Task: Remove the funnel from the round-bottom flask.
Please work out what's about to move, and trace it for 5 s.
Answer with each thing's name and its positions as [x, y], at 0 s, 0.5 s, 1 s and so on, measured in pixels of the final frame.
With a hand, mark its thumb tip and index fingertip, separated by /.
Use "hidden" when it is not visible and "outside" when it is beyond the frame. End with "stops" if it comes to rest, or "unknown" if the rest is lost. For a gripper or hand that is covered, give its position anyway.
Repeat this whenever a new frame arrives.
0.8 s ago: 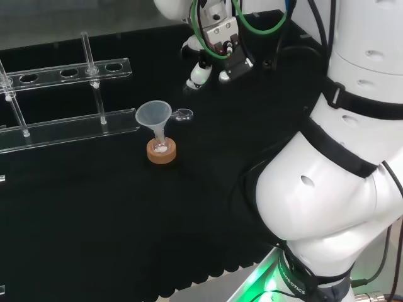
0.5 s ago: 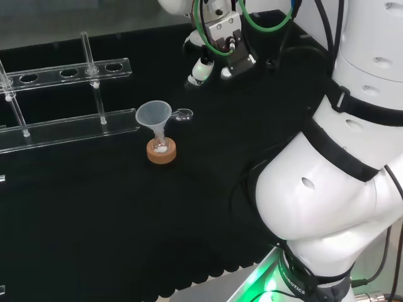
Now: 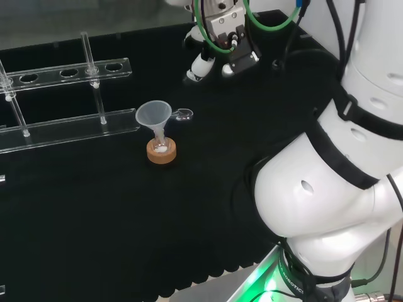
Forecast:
white five-fingered robot hand: [187, 82]/[186, 47] [165, 91]/[164, 54] [150, 104]/[147, 66] [144, 118]/[140, 80] [142, 120]/[138, 81] [143, 124]/[137, 86] [139, 131]/[132, 94] [139, 137]/[131, 100] [143, 142]/[136, 106] [148, 141]/[142, 110] [149, 137]/[145, 109]

